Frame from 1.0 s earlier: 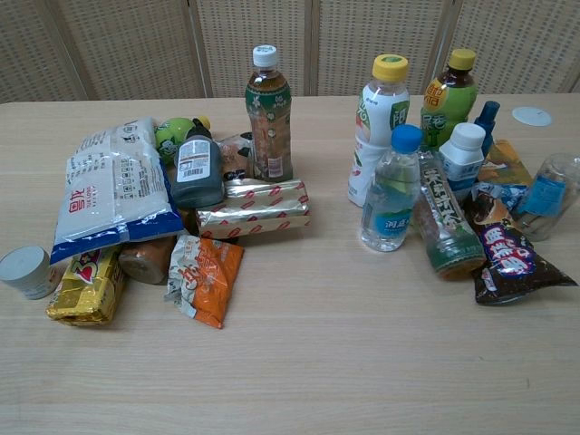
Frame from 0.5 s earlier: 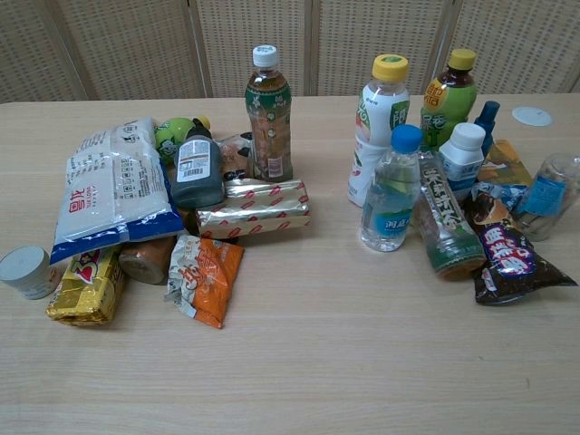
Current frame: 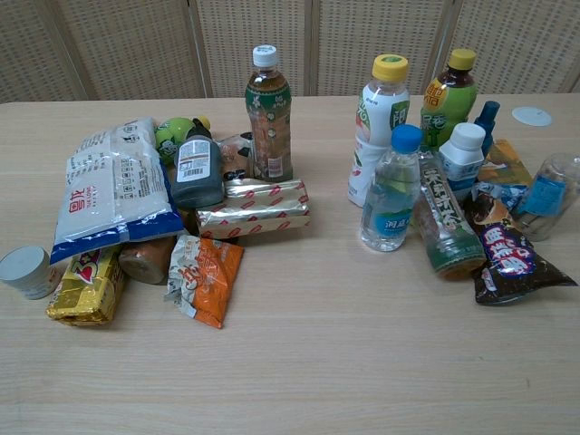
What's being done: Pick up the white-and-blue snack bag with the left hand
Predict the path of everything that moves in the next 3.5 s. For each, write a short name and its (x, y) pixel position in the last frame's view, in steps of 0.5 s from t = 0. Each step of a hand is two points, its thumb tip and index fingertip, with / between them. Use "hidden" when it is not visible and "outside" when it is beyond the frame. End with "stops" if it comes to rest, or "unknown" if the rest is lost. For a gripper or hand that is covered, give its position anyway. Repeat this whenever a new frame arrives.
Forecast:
white-and-blue snack bag: (115, 189) (115, 189) (115, 189) (115, 189) (121, 185) (98, 177) (50, 82) (10, 31)
green tea bottle with yellow cap: (151, 147) (151, 147) (151, 147) (151, 147) (151, 147) (147, 145) (135, 142) (136, 143)
left robot hand: outside outside (8, 191)/(25, 111) (50, 219)/(101, 139) (77, 211)/(139, 140) (80, 183)/(106, 148) outside outside

